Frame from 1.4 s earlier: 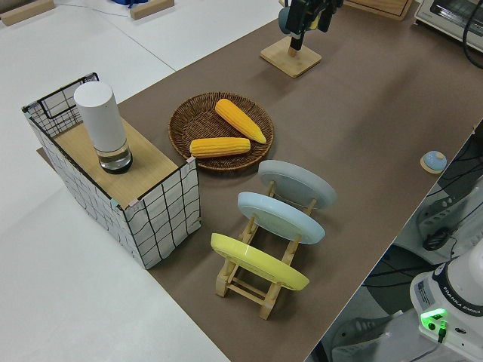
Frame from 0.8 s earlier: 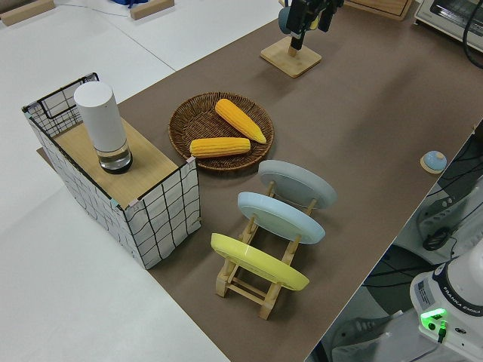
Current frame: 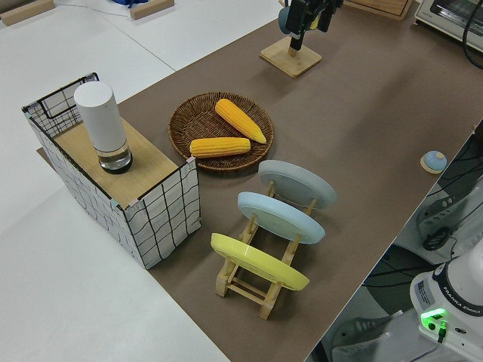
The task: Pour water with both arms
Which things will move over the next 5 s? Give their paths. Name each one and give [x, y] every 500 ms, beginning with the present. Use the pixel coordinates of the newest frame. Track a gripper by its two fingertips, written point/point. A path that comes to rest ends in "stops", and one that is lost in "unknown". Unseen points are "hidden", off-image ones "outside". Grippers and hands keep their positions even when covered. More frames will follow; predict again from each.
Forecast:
robot's left gripper: [318, 34]/[294, 50] [296, 49]/[267, 67] [258, 80]/[223, 100] [217, 112]/[177, 135] [185, 126]/[142, 152] [153, 121]/[111, 146] [130, 123]/[89, 151] [123, 116]/[82, 141] [122, 116]/[82, 141] [118, 117]/[87, 137] [114, 119]/[88, 136]
robot's right gripper: outside outside outside outside outside outside outside/[325, 4] outside/[321, 2] outside stops

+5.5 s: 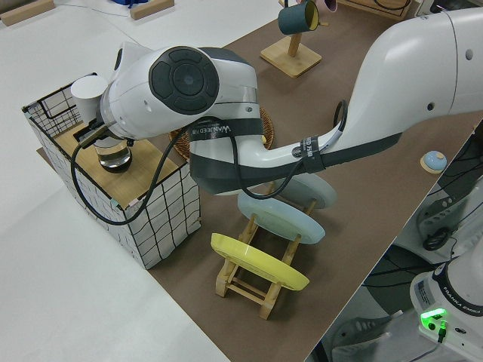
white and clear water bottle: [103, 125] [103, 124] [103, 124] [102, 120] [101, 116] [105, 106] [108, 99] [113, 90] [126, 70] [147, 54] [200, 55]
robot's left gripper: [114, 119]/[88, 135] [114, 118]/[88, 135] [115, 117]/[89, 134] [114, 112]/[88, 129] [113, 110]/[87, 127] [117, 100]/[91, 117] [119, 94]/[92, 111] [123, 90]/[96, 106] [131, 74]/[103, 91] [163, 36]/[136, 53] [220, 27]/[199, 43]

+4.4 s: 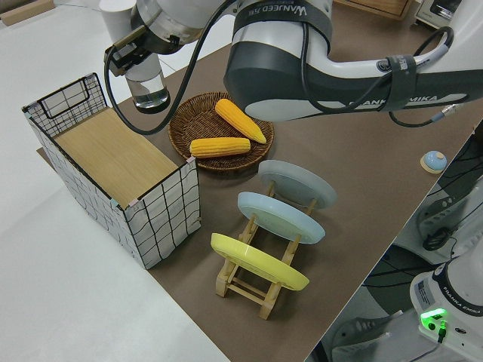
white and clear water bottle: [136, 54] [189, 55] [243, 55] [288, 59] [297, 73] [307, 87] [313, 96] [313, 96] [313, 96] [318, 94] [334, 97]
pink mug: hidden hidden hidden [372, 33] [362, 52] [352, 71] [342, 88] [334, 103] [326, 117] [324, 121] [324, 121]
robot's left gripper: [154, 44]/[127, 62] [210, 28]/[188, 44] [262, 38]/[244, 53] [291, 57]/[275, 71] [307, 72]/[294, 86] [313, 89]/[300, 103] [314, 94]/[302, 108] [314, 94]/[302, 108] [314, 94]/[302, 108] [317, 93]/[305, 107] [335, 97]/[322, 109]
robot's right gripper: outside outside outside [393, 24]/[391, 24] [364, 72]/[363, 72] [355, 97]/[353, 97] [346, 106]/[345, 105] [341, 114]/[340, 114] [348, 109]/[330, 109] [367, 65]/[348, 69] outside/[388, 3]

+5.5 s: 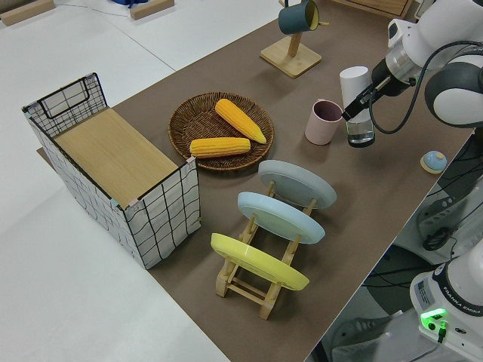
white and clear water bottle: [358, 106] [361, 117] [365, 122] [367, 121] [365, 124] [361, 123] [357, 122] stops
robot's left gripper: [359, 106]/[346, 118] [368, 115]/[355, 126] [367, 122]/[354, 134] [371, 120]/[358, 132] [369, 124]/[356, 135] [366, 123]/[352, 135] [362, 121]/[348, 133] [362, 119]/[348, 131] [359, 117]/[346, 128] [363, 115]/[350, 125] [362, 120]/[349, 129]

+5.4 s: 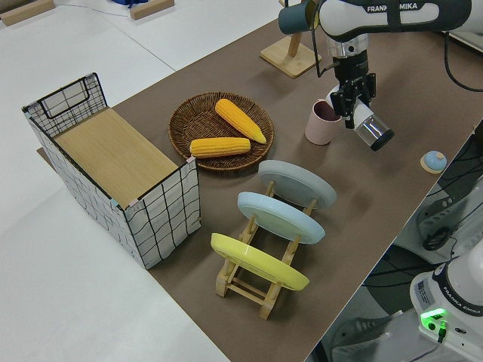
white and clear water bottle: [359, 117] [363, 114] [366, 111] [368, 110] [369, 112] [368, 121] [367, 120] [365, 113] [340, 91] [308, 65] [273, 42]
robot's left gripper: [365, 119]/[351, 128] [368, 116]/[354, 126] [371, 112]/[357, 121] [374, 107]/[360, 116] [371, 116]/[359, 125] [371, 124]/[359, 135] [369, 124]/[357, 135] [370, 115]/[358, 127] [348, 98]/[337, 111] [321, 57]/[309, 71] [273, 38]/[260, 52]

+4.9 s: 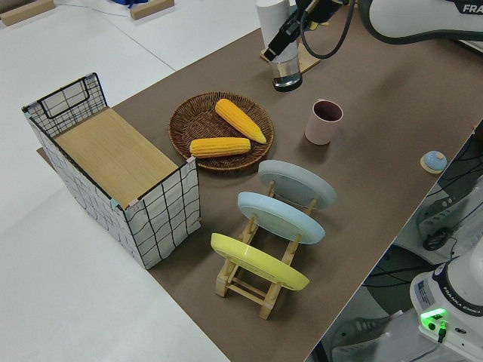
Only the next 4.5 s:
white and clear water bottle: [280, 43] [228, 35] [181, 57] [135, 87] [121, 101] [114, 112] [107, 123] stops
robot's left gripper: [279, 41]/[266, 55] [230, 34]/[214, 48] [172, 49]/[153, 65] [139, 82]/[117, 99] [119, 106]/[94, 124] [117, 118]/[93, 136] [121, 109]/[85, 136] [123, 111]/[87, 140] [140, 115]/[104, 147] [177, 116]/[142, 150]

